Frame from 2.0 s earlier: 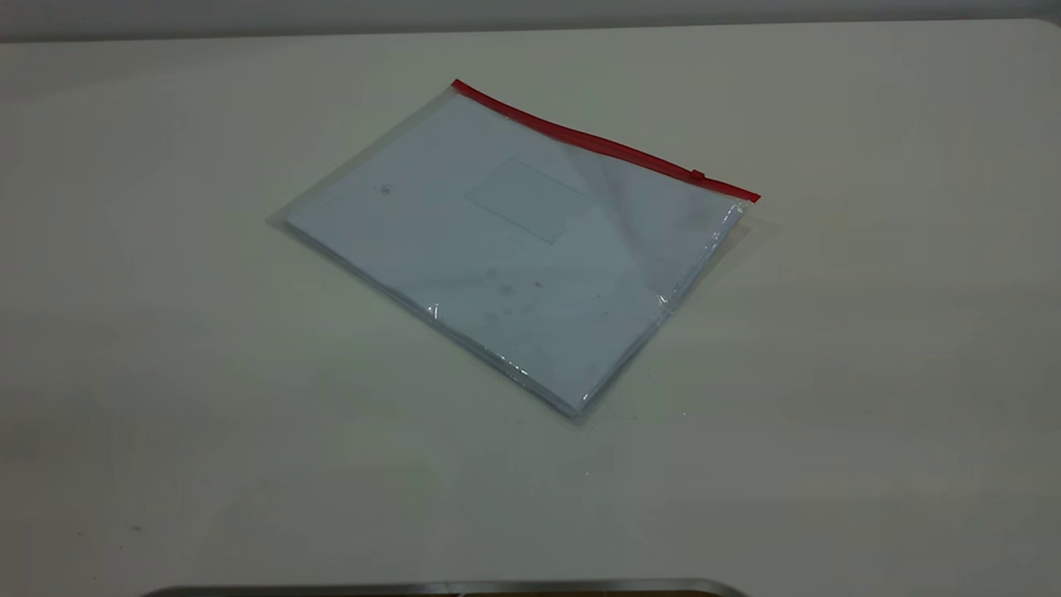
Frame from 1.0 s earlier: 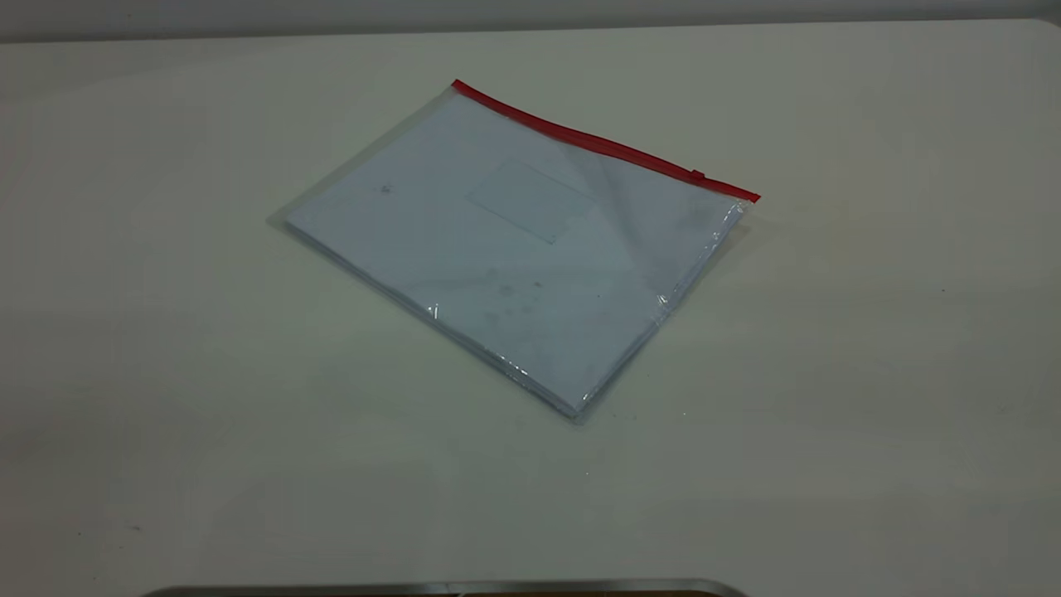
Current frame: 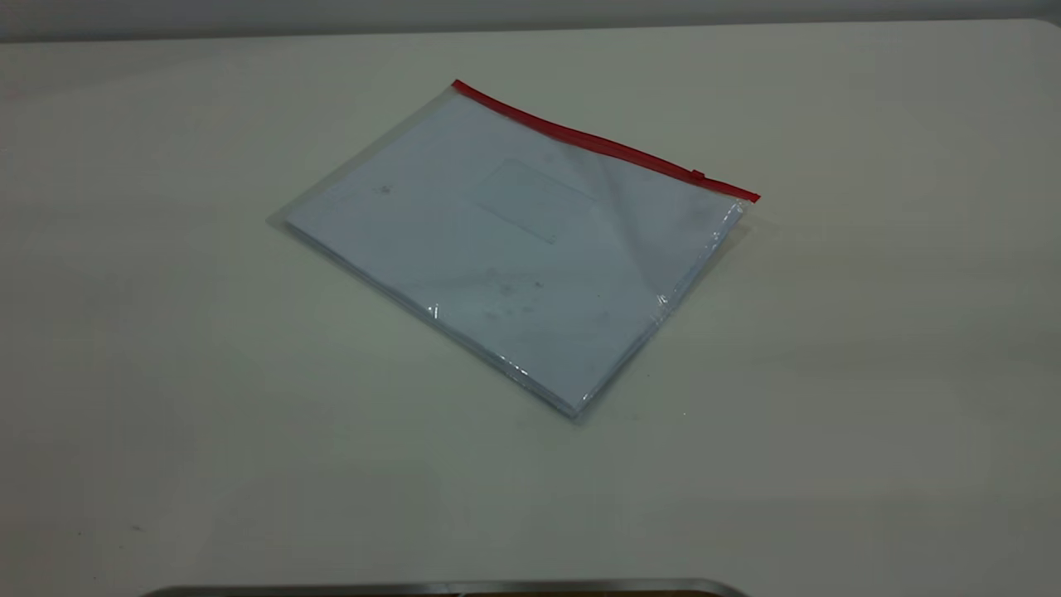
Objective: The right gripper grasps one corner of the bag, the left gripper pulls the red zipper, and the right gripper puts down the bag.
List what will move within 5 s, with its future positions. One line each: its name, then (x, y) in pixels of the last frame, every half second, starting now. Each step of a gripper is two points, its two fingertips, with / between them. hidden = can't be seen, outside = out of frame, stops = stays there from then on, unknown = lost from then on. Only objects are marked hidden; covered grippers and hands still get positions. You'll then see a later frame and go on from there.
clear plastic document bag with red zipper: (521, 237) (521, 237) (521, 237) (521, 237) (521, 237) (521, 237) (521, 235) (516, 229) (464, 263) (413, 286) (401, 288)
robot's left gripper: outside outside outside outside outside outside outside outside outside/(319, 22) (419, 88)/(437, 127) (485, 107)/(501, 148)
robot's right gripper: outside outside outside (812, 138)/(866, 163) (748, 208)/(791, 224) (724, 224)/(762, 237) (695, 217)/(725, 234) (691, 202)/(693, 203) (636, 188)/(636, 188) (557, 171)/(557, 170) (547, 179)/(547, 177)

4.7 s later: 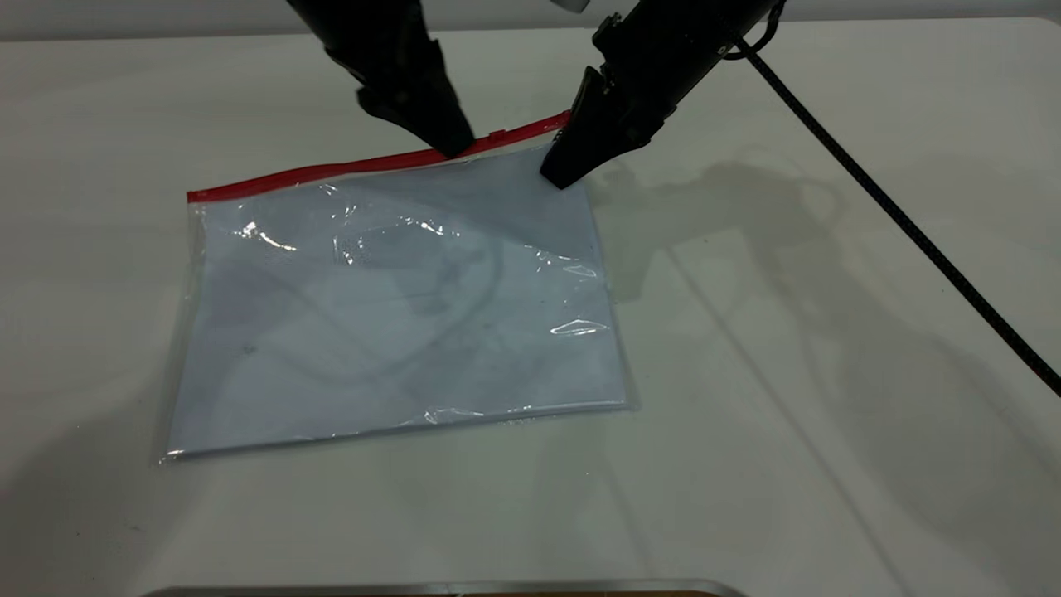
clear plastic document bag with red zipper: (401, 287) (401, 288) (401, 289) (401, 289) (401, 289) (445, 278) (503, 263) (545, 246) (543, 261) (540, 274) (540, 274)
robot's left gripper: (454, 108)/(470, 148) (496, 113)/(512, 154) (503, 118)/(521, 158) (512, 129)/(525, 157) (517, 139)/(519, 144) (495, 149)/(497, 152) (398, 159)/(399, 162) (323, 155)/(325, 158) (315, 152)/(321, 162) outside/(299, 5) outside
robot's right gripper: (548, 175)/(548, 173) (547, 179)/(547, 177) (546, 180)/(546, 178) (546, 181)/(546, 179) (546, 181)/(546, 179) (575, 155)/(576, 154) (653, 123)/(654, 122) (703, 107)/(704, 107) (711, 101)/(724, 96) outside outside

